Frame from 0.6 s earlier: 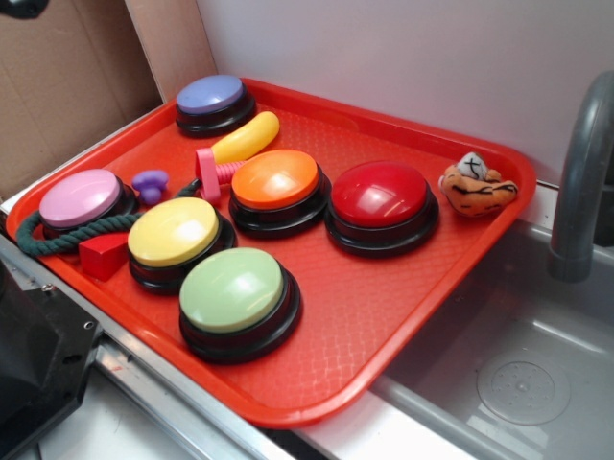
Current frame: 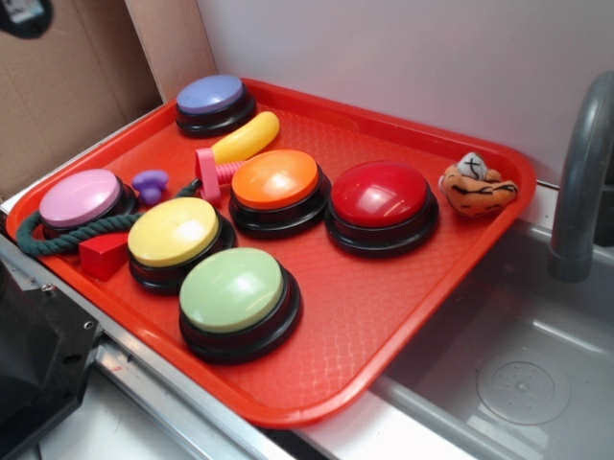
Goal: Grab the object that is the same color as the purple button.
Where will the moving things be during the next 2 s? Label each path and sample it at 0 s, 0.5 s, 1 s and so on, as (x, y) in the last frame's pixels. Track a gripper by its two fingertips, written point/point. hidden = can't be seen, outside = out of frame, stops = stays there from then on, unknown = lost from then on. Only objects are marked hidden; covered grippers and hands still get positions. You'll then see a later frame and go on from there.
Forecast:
robot's right gripper: (3, 18)/(46, 34) (52, 43)/(93, 64) (90, 105)/(127, 122) (128, 145)/(157, 167) (145, 178)/(171, 202)

